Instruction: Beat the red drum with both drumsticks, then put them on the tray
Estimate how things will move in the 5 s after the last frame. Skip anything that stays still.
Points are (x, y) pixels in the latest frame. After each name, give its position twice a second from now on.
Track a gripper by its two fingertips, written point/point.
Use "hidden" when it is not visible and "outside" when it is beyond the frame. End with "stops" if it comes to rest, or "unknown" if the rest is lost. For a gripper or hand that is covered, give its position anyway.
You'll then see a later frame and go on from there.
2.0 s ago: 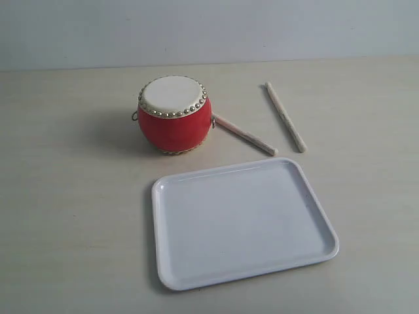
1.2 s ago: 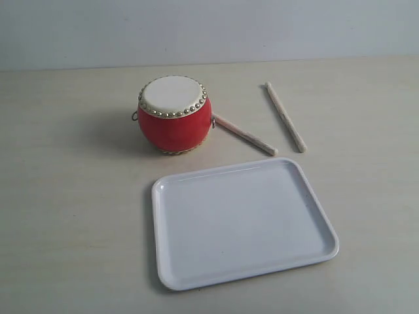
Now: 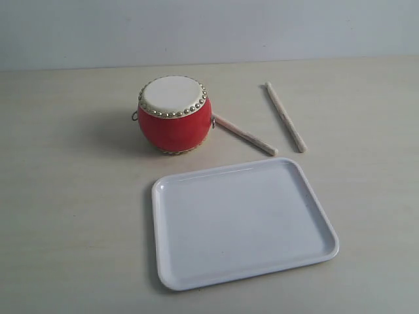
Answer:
robot's right gripper: outside outside outside (417, 92)/(417, 92) (328, 94)/(328, 94) (300, 115)/(316, 111) (296, 120)/(312, 116) (294, 117)/(311, 113) (260, 123)/(274, 116) (250, 136)/(262, 126) (251, 145)/(263, 135)

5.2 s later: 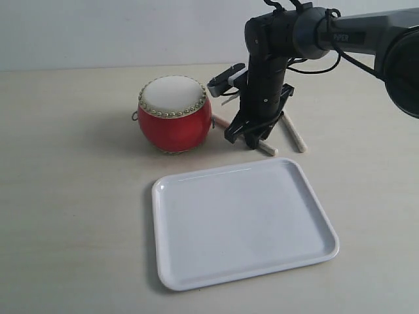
wooden drumstick: (240, 132) (243, 111) (237, 41) (185, 42) (137, 38) (132, 39) (132, 39) (139, 37) (146, 35) stops
robot's left gripper: outside outside outside outside outside outside outside (89, 11)/(90, 11) (113, 29)/(114, 29) (122, 20)/(141, 28) (130, 15)/(150, 22)
robot's right gripper: (252, 148)/(264, 138) (255, 146)/(261, 141) (266, 55)/(275, 50) (176, 78)/(182, 72) (131, 67)/(135, 59) (129, 67)/(133, 59) (129, 66)/(133, 58) (145, 64)/(151, 57) (147, 63)/(153, 56) (147, 63)/(153, 56) (142, 60)/(148, 55)

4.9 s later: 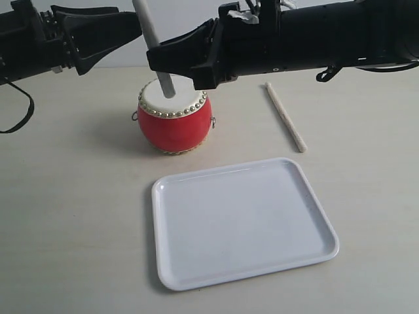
wooden drumstick: (150, 34) (143, 33) (140, 34) (142, 41) (141, 43) (145, 40) (146, 39) (144, 39) (144, 39) (144, 41) (144, 44)
robot's left gripper: (127, 17)/(147, 24) (144, 13)/(164, 18) (144, 11)/(161, 13) (146, 16)/(161, 12) (153, 19)/(166, 14) (157, 21)/(168, 16) (161, 22)/(172, 17) (179, 21)/(187, 18) (178, 20)/(186, 17) (169, 19)/(172, 17) (170, 25)/(173, 24)
robot's right gripper: (146, 61)/(152, 56) (137, 58)/(143, 54) (134, 58)/(140, 54) (136, 67)/(141, 64) (136, 70)/(142, 66) (141, 68)/(147, 65) (140, 64)/(147, 61) (137, 63)/(144, 61) (137, 63)/(144, 61) (138, 63)/(145, 60) (135, 63)/(147, 59)

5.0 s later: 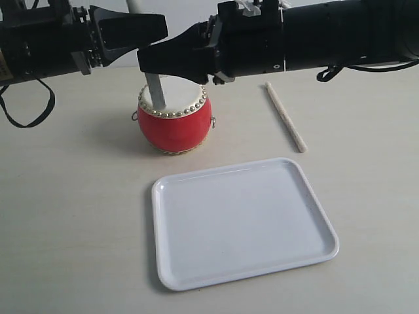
wooden drumstick: (144, 44) (113, 45) (65, 56) (50, 92) (85, 106) (94, 112) (94, 117) (94, 120) stops
wooden drumstick: (285, 117) (285, 117) (285, 117) (285, 117) (285, 117) (285, 117) (285, 117) (285, 117) (285, 117) (286, 117) (285, 65)
robot's left gripper: (170, 25)/(173, 24) (141, 36)/(145, 36) (81, 66)/(89, 67) (8, 117)/(20, 120) (91, 123)/(99, 127) (95, 132)/(103, 136) (92, 136)/(101, 141) (91, 139)/(99, 143) stops
robot's right gripper: (135, 63)/(147, 59) (154, 61)/(174, 49) (270, 81)/(293, 72) (275, 92)/(298, 82) (287, 118)/(309, 109) (277, 125)/(295, 119) (279, 102)/(299, 96) (280, 119)/(300, 115) (284, 136)/(304, 133) (289, 136)/(297, 135) (290, 88)/(299, 87)

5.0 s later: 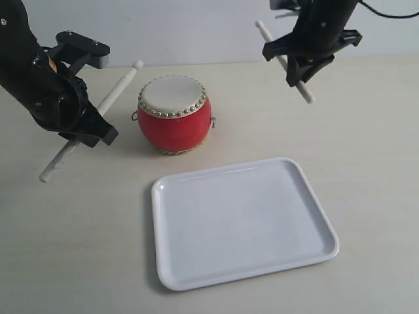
wooden drumstick: (91, 121) (96, 116) (112, 110) (116, 130) (108, 109) (106, 100) (119, 157) (120, 159) (121, 162) (114, 140) (112, 115)
wooden drumstick: (285, 61) (257, 67) (244, 75) (241, 73) (229, 91) (225, 117) (247, 34) (240, 38) (232, 43) (221, 81) (218, 101)
robot's left gripper: (88, 139)/(97, 144) (89, 137)/(97, 142) (113, 132)/(120, 136) (115, 150)/(122, 154) (106, 125)/(114, 129) (107, 121)/(115, 124) (118, 177)/(125, 181) (103, 121)/(111, 125) (118, 173)/(126, 176) (113, 158)/(121, 161) (109, 133)/(118, 136)
robot's right gripper: (288, 83)/(297, 81) (266, 96)/(275, 91) (263, 115)/(271, 110) (262, 83)/(270, 78) (242, 128)/(250, 124) (237, 146)/(244, 142) (244, 66)/(253, 62) (241, 179)/(248, 176) (228, 87)/(237, 84) (230, 153)/(238, 150) (226, 167)/(234, 164)

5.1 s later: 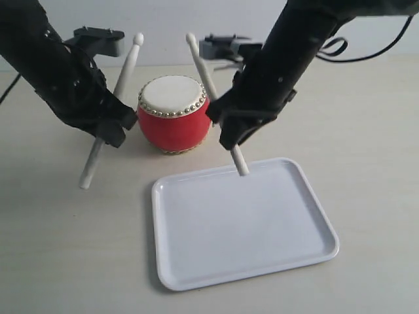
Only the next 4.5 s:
wooden drumstick: (111, 111) (129, 138) (122, 128) (123, 137) (115, 108) (88, 82) (75, 69) stops
wooden drumstick: (217, 104) (217, 79) (214, 102) (219, 64) (223, 67) (239, 83) (262, 104) (265, 123) (251, 150) (236, 180)
robot's left gripper: (113, 138)/(121, 141) (136, 185)/(143, 188) (115, 125)/(123, 128) (129, 185)/(136, 188) (118, 139)/(126, 142) (97, 122)/(106, 127) (91, 97)/(100, 102) (91, 97)/(99, 102) (89, 100)/(98, 105) (88, 100)/(97, 106)
robot's right gripper: (224, 153)/(232, 150) (219, 72)/(229, 69) (221, 195)/(228, 192) (221, 58)/(230, 55) (219, 110)/(228, 107) (242, 137)/(249, 132) (292, 160)/(297, 153) (300, 153)/(303, 144) (292, 161)/(288, 150) (277, 177)/(272, 168)

